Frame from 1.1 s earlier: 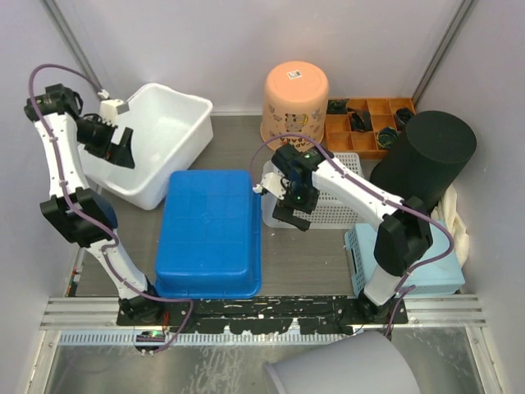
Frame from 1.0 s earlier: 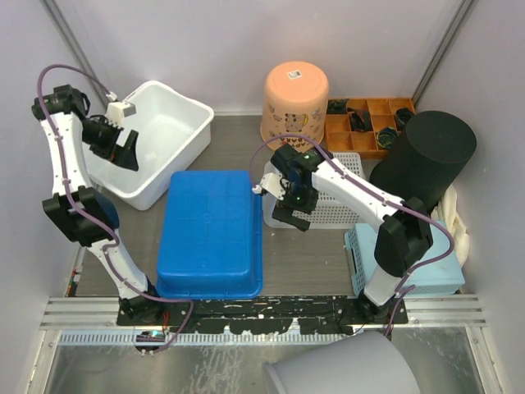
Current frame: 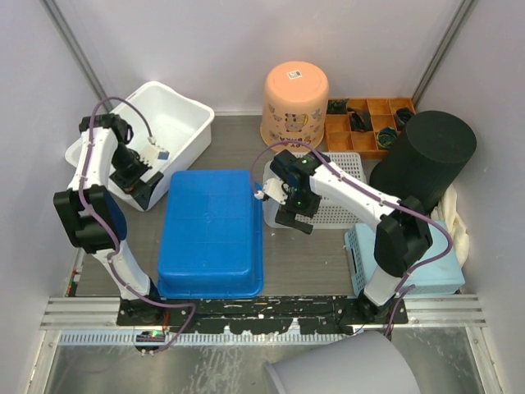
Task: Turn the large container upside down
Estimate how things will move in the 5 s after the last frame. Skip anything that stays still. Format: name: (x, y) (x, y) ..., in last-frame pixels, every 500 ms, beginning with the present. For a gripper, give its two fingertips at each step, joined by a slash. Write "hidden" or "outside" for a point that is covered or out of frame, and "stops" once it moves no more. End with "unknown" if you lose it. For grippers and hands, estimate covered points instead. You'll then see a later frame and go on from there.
large white plastic tub: (144, 145) (144, 144) (144, 143) (161, 136) (179, 135) (155, 125) (143, 125) (135, 125) (133, 126) (128, 126) (120, 135)
blue plastic tub: (211, 234) (211, 234) (211, 234) (212, 234) (213, 234) (214, 234) (208, 233) (201, 233) (198, 232) stops
left gripper: (161, 174)/(144, 163) (162, 172)/(150, 164) (163, 169)/(156, 165) (157, 136)/(152, 133) (158, 127)/(155, 124) (120, 123)/(117, 125) (104, 123)/(102, 126) (95, 124)/(93, 126) (94, 125)/(88, 134) (90, 130)/(77, 150) (61, 135)/(44, 145)
right gripper: (312, 231)/(317, 211) (312, 231)/(317, 212) (312, 232)/(316, 213) (313, 235)/(317, 215) (313, 237)/(317, 217) (313, 240)/(315, 220) (310, 243)/(311, 220) (306, 247)/(307, 219) stops

